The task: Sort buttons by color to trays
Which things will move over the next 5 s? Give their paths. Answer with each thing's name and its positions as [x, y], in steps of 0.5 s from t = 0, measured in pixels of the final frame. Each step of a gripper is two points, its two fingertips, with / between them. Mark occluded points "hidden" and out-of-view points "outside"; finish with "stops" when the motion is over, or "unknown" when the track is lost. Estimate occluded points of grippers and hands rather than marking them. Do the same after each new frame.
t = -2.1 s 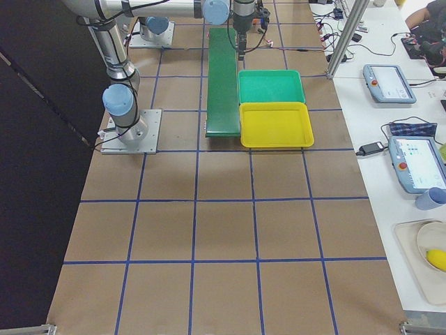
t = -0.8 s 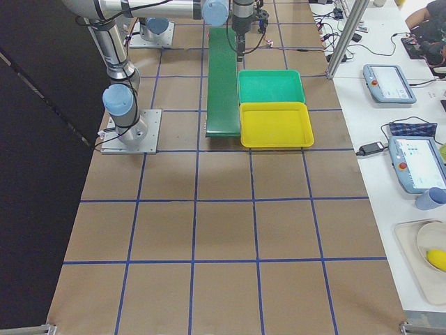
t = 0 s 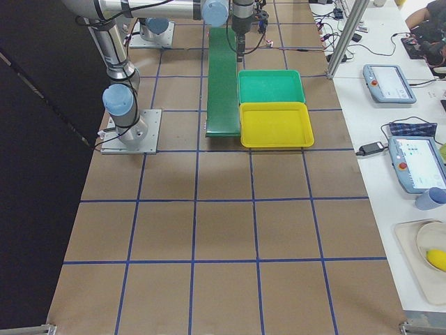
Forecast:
robot's left gripper: [258, 14]/[246, 17] [258, 16]/[245, 19] [256, 16]/[245, 19] [252, 12]/[245, 17] [239, 8]/[237, 14] [223, 19]/[224, 25] [223, 26]/[224, 33] [225, 22]/[226, 29] [230, 11]/[231, 18] [230, 6]/[227, 12] [230, 8]/[224, 13]

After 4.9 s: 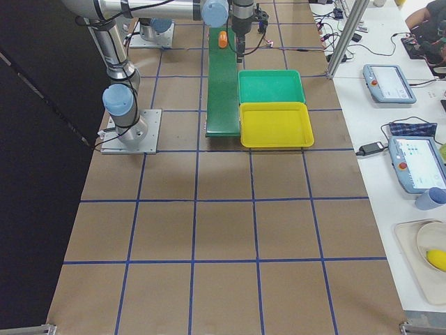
orange cylinder with white print: [222, 39] hidden hidden hidden [223, 50] hidden hidden hidden hidden hidden hidden
robot's left gripper: [230, 7]/[225, 13] [229, 10]/[224, 15] [228, 12]/[223, 17] [228, 12]/[222, 17] [226, 14]/[222, 18] [225, 12]/[223, 17] [225, 9]/[224, 15] [225, 20]/[227, 27] [224, 28]/[226, 36] [224, 31]/[225, 39] [231, 22]/[232, 30]
robot's right gripper: [239, 49]/[239, 62] [235, 49]/[236, 63] [216, 68]/[216, 81] [207, 74]/[207, 87] [205, 70]/[210, 82] [204, 72]/[217, 82] [212, 83]/[228, 89] [216, 87]/[234, 91] stops

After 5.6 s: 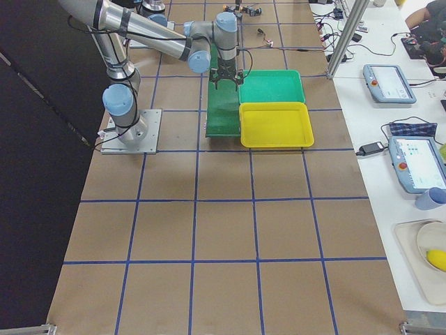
orange cylinder with white print: hidden hidden hidden [223, 73] [223, 75] [223, 77] [223, 79] [223, 81] [223, 84] [223, 86] [223, 88]
robot's left gripper: [238, 5]/[236, 12] [238, 11]/[234, 16] [238, 15]/[233, 20] [236, 18]/[233, 21] [236, 18]/[235, 21] [235, 21]/[234, 24] [227, 29]/[227, 33] [227, 33]/[227, 37] [234, 20]/[234, 27] [250, 4]/[250, 11] [258, 1]/[258, 8]

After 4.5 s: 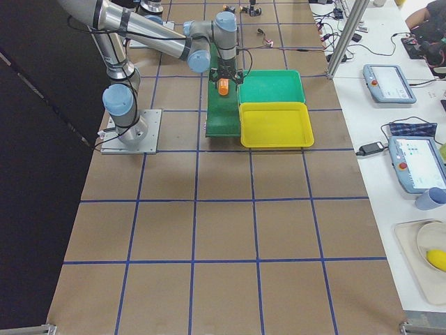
orange cylinder with white print: [223, 86] [223, 88] [223, 91] [224, 93] [224, 96] [224, 98] [224, 100] [224, 103] [224, 105] [224, 108] [224, 110]
robot's left gripper: [249, 4]/[250, 12] [258, 1]/[258, 8] [256, 8]/[257, 13] [255, 12]/[255, 17] [257, 13]/[257, 15] [260, 12]/[260, 14] [259, 17]/[260, 19] [256, 23]/[256, 25] [239, 31]/[240, 34] [230, 36]/[230, 39] [226, 37]/[226, 40]

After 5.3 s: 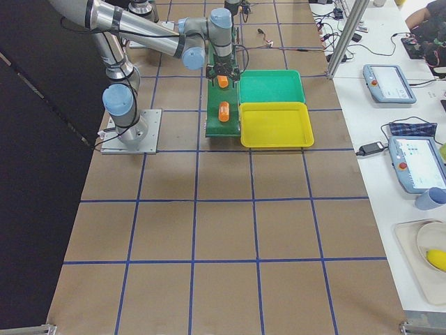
orange cylinder with white print: [224, 112] [224, 114] [224, 117] [224, 120] [224, 123] [224, 126] [222, 141] [220, 161] [220, 163] stops
plain orange cylinder: [222, 79] [222, 81] [222, 83] [222, 86] [222, 88] [222, 91] [222, 93] [222, 96] [222, 99] [222, 101] [222, 104]
robot's left gripper: [226, 33]/[227, 38] [228, 28]/[229, 36] [240, 8]/[241, 15] [248, 1]/[248, 7] [248, 4]/[247, 10] [247, 10]/[245, 15] [246, 10]/[245, 12] [247, 7]/[247, 10] [245, 15]/[245, 17] [231, 29]/[232, 32] [227, 36]/[228, 39]
robot's right gripper: [214, 86]/[233, 87] [214, 86]/[232, 88] [212, 87]/[231, 89] [213, 85]/[230, 88] [217, 81]/[230, 89] [219, 80]/[227, 91] stops

